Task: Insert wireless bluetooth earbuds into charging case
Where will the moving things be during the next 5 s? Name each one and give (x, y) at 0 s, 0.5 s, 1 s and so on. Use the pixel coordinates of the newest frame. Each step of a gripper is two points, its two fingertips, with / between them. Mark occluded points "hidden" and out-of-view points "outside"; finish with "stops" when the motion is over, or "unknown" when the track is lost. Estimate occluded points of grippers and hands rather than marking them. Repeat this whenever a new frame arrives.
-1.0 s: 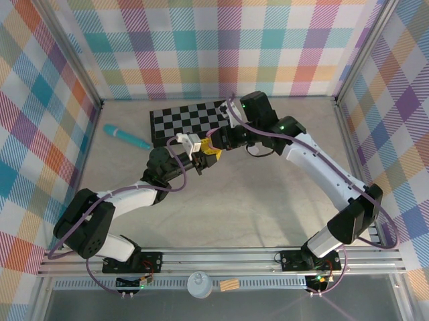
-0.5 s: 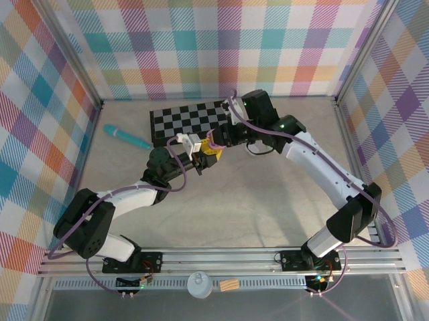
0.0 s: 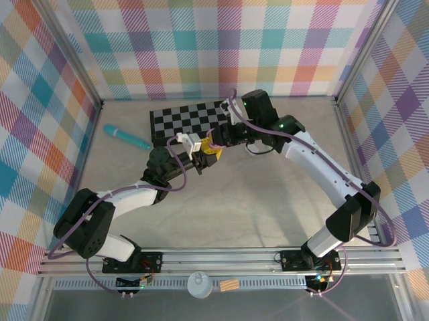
robot's right gripper: (211, 136)/(215, 135) (209, 136)/(214, 135) (210, 135)/(217, 133) (211, 137)/(218, 133) (210, 139)/(216, 135) (211, 136)/(215, 134) (211, 135)/(215, 134) (210, 134)/(216, 133) (217, 130)/(225, 127) (216, 112)/(225, 111) (217, 128)/(227, 126)

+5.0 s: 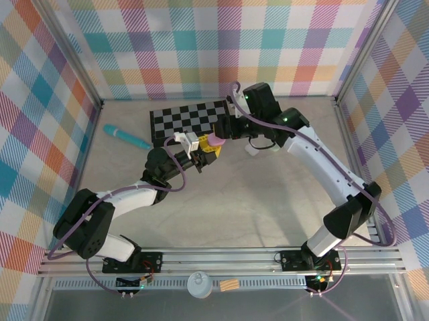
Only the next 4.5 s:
pink earbud charging case: (216, 138) (215, 138) (222, 142) (229, 147) (235, 153) (237, 167) (242, 173) stops
robot's left gripper: (217, 138)/(221, 145) (216, 137)/(220, 144) (215, 135)/(219, 141) (210, 130)/(223, 149) (204, 153)/(218, 176) (203, 164)/(215, 186) (198, 158)/(213, 178) (145, 148)/(170, 152) (133, 154)/(156, 153) (136, 158)/(159, 157)
robot's right gripper: (217, 127)/(227, 126) (223, 131)/(231, 136) (215, 128)/(218, 135) (219, 129)/(220, 133) (238, 151)/(241, 154) (240, 166)/(243, 169) (247, 163)/(257, 170) (276, 143)/(299, 146) (288, 158)/(310, 160) (289, 153)/(311, 155)

